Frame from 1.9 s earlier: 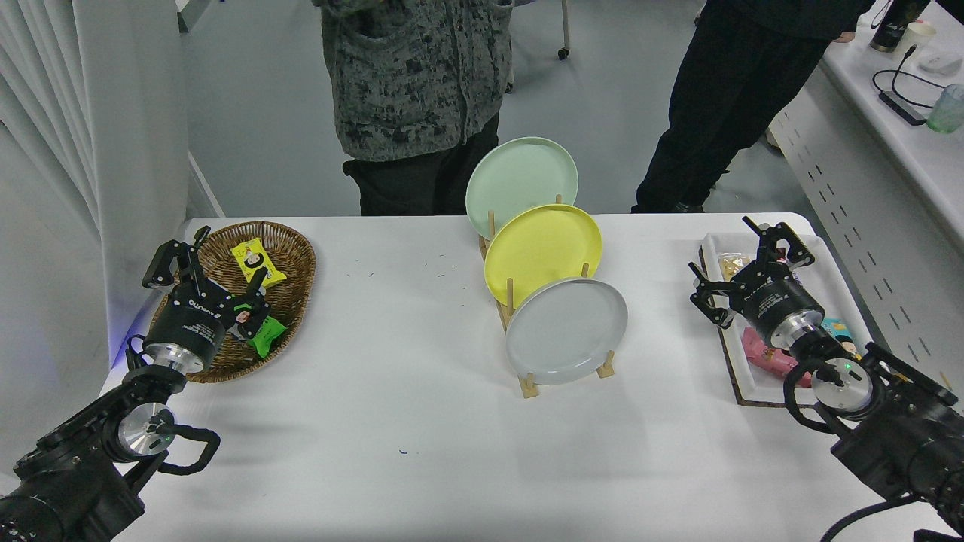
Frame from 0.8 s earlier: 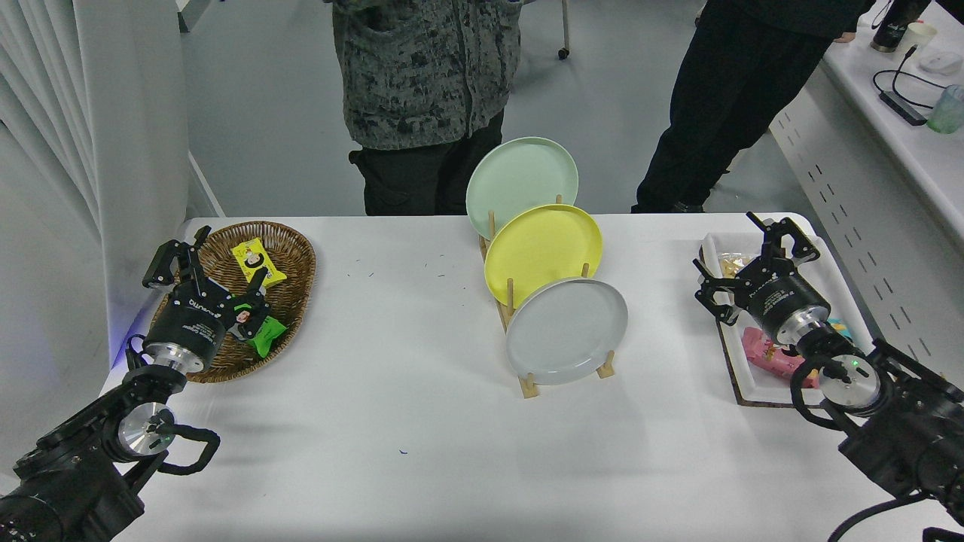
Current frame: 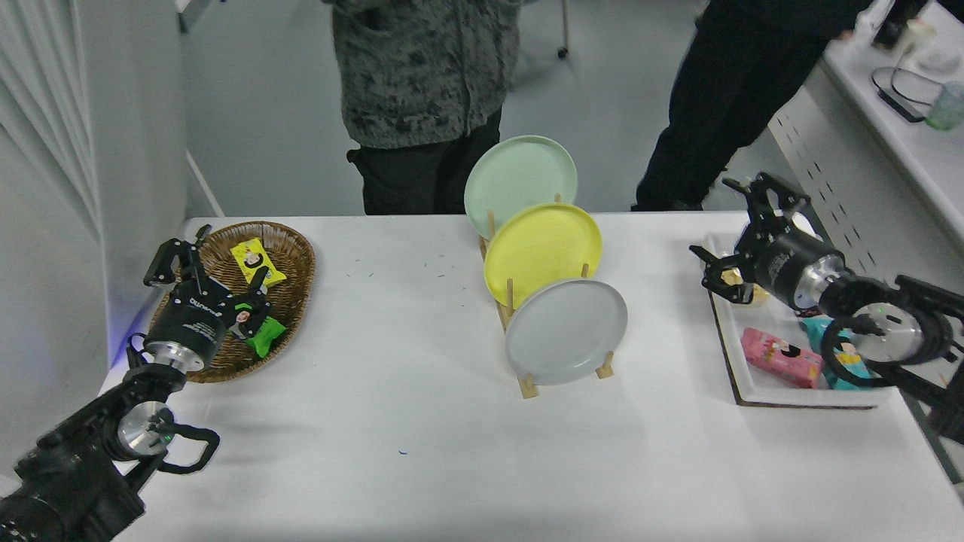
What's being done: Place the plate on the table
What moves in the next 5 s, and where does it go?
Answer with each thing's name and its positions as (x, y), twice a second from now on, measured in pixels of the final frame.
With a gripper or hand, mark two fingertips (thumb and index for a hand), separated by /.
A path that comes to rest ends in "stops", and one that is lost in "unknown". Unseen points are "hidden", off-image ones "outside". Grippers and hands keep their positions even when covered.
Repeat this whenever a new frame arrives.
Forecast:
robot's right gripper: (724, 180)/(692, 240) (695, 201)/(670, 264) (651, 226)/(634, 288) (616, 239)/(605, 295) (582, 248)/(573, 298) (566, 257)/(560, 296) (568, 257)/(562, 290) (565, 260)/(560, 285) (567, 262)/(564, 281) (569, 264)/(567, 275) (570, 267)/(570, 270)

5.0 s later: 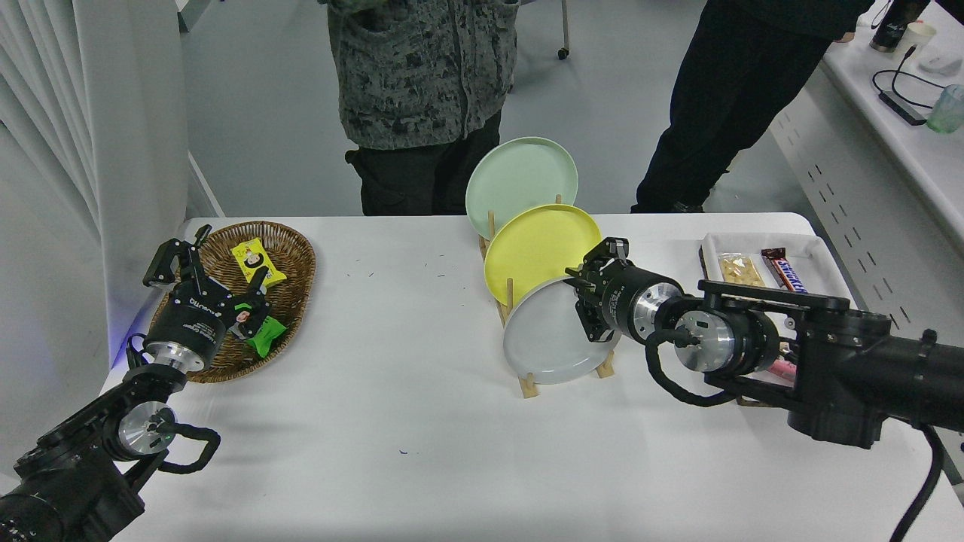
grey plate: (563, 330) (566, 314) (572, 288) (592, 241) (627, 259) (648, 315) (619, 372) (579, 455) (570, 480) (573, 470) (543, 462)
robot's right gripper: (570, 267)/(570, 270) (580, 258)/(580, 259) (597, 224)/(597, 224) (617, 177)/(617, 177) (656, 180)/(656, 180) (683, 272)/(683, 272) (673, 321)/(673, 321) (645, 413)/(645, 413) (632, 466)/(632, 466) (636, 458)/(636, 458) (606, 448)/(606, 448)

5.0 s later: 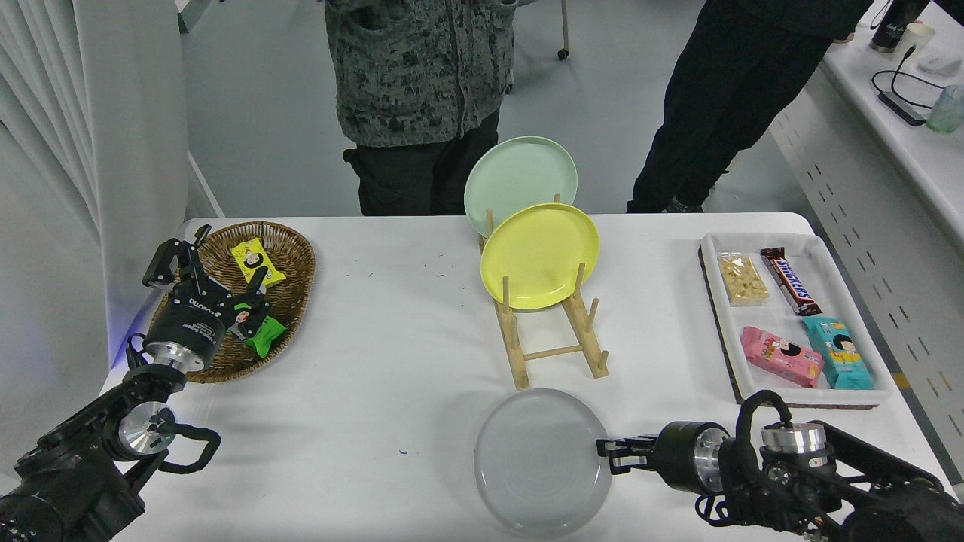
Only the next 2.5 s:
human hand on the left: outside outside outside outside (501, 52)/(504, 59) (422, 294)/(417, 304)
robot's right gripper: (606, 448)/(606, 448) (626, 446)/(577, 459) (677, 367)/(628, 390) (741, 198)/(714, 260) (722, 171)/(732, 220) (736, 192)/(717, 243)

